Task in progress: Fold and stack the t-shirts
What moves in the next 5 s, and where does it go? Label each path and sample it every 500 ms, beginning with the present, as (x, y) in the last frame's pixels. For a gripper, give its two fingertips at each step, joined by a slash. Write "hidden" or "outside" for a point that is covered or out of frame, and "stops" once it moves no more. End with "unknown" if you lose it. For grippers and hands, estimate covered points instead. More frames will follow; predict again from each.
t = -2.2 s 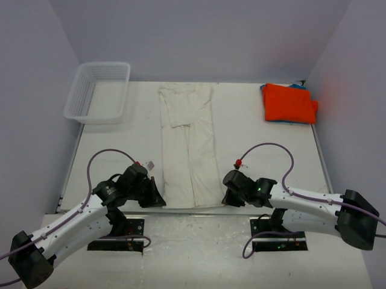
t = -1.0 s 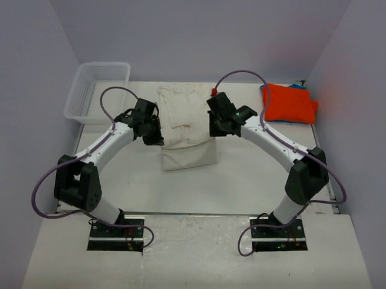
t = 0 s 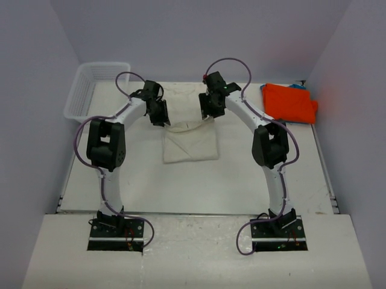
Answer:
robot's left gripper: (166, 125)/(169, 124) (172, 95)/(172, 95) (189, 134)/(189, 134) (183, 132)/(183, 132) (171, 132)/(171, 132) (175, 128)/(175, 128) (164, 160)/(164, 160) (165, 163)/(165, 163) (167, 163)/(168, 162) (165, 162)/(167, 162) (162, 162)/(168, 162)
robot's right gripper: (203, 118)/(213, 117) (219, 110)/(219, 110) (205, 148)/(205, 148) (208, 155)/(208, 155) (214, 152)/(214, 152) (207, 143)/(215, 142) (218, 156)/(228, 156) (218, 154)/(227, 155) (215, 152)/(223, 153) (217, 152)/(217, 152) (217, 152)/(217, 152)

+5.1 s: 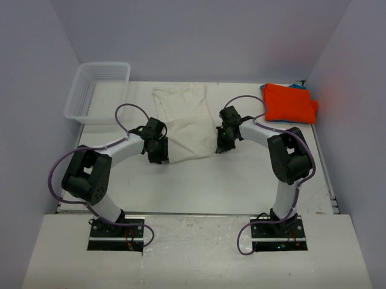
cream t-shirt: (186, 123) (186, 123) (186, 122) (183, 125) (185, 138) (186, 147) (186, 155) (185, 154) (183, 139) (181, 130) (181, 129)
robot's left gripper: (162, 162)/(169, 162) (165, 160)/(171, 159) (171, 159)/(171, 159) (168, 161)/(168, 161) (163, 175)/(163, 175) (163, 181)/(163, 181) (158, 190)/(158, 190) (157, 179)/(157, 179) (165, 122)/(165, 122) (151, 118)/(163, 115) (170, 97)/(170, 97)
robot's right gripper: (217, 152)/(217, 152) (217, 152)/(217, 152) (217, 152)/(217, 152) (217, 154)/(217, 154) (218, 172)/(218, 172) (222, 179)/(222, 179) (219, 193)/(219, 193) (218, 183)/(218, 183) (209, 128)/(209, 128) (205, 110)/(217, 109) (207, 110)/(207, 110)

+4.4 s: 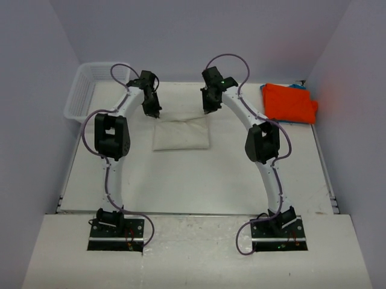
cream t-shirt: (181, 130) (181, 129) (181, 129) (181, 129) (180, 129) (181, 130) (182, 130) (182, 130) (181, 131) (179, 135) (177, 137)
robot's left gripper: (158, 117)/(159, 117) (153, 101)/(165, 99) (177, 124)/(177, 124) (170, 114)/(170, 114) (163, 115)/(163, 115) (159, 105)/(159, 105) (174, 123)/(174, 123) (167, 135)/(167, 135) (163, 148)/(163, 148) (160, 156)/(160, 156) (156, 155)/(156, 155)
robot's right gripper: (206, 113)/(207, 113) (214, 105)/(217, 105) (190, 123)/(190, 123) (196, 138)/(196, 138) (201, 144)/(201, 144) (203, 146)/(203, 146) (194, 124)/(207, 123) (201, 122)/(201, 122) (195, 126)/(195, 126) (201, 128)/(201, 128) (206, 127)/(211, 129)

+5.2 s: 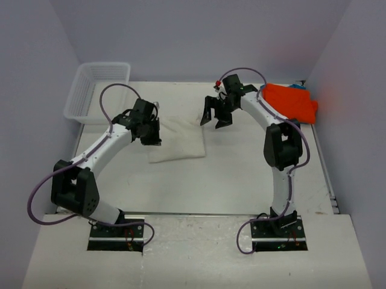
cream t-shirt: (176, 138) (176, 138) (176, 138) (175, 139) (173, 140) (171, 141) (182, 137) (208, 124) (236, 109) (254, 97) (271, 89)
robot's left gripper: (160, 144)/(160, 144) (171, 136)/(171, 136) (166, 134)/(166, 134) (167, 137)/(167, 137) (166, 138)/(166, 138) (166, 139)/(166, 139) (165, 126)/(165, 126) (171, 134)/(171, 134) (176, 147)/(176, 147) (179, 152)/(179, 152) (179, 154)/(179, 154)
robot's right gripper: (202, 125)/(215, 128) (201, 136)/(214, 139) (199, 133)/(213, 136) (195, 136)/(208, 141) (182, 141)/(191, 145) (188, 144)/(188, 144) (198, 137)/(199, 137) (219, 121)/(219, 121) (250, 105)/(250, 105) (267, 93)/(267, 93) (283, 81)/(283, 81)

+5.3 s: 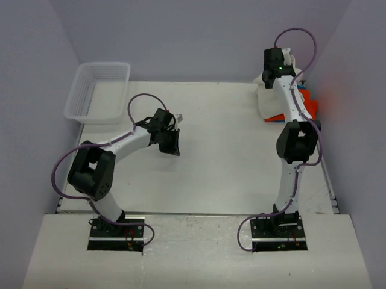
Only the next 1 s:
cream t-shirt: (279, 92) (285, 98) (287, 101)
robot's left gripper: (179, 154)/(179, 154) (177, 158)/(177, 158) (174, 161)/(174, 161)
robot's right gripper: (293, 89)/(293, 89) (302, 101)/(303, 101) (288, 83)/(307, 81)

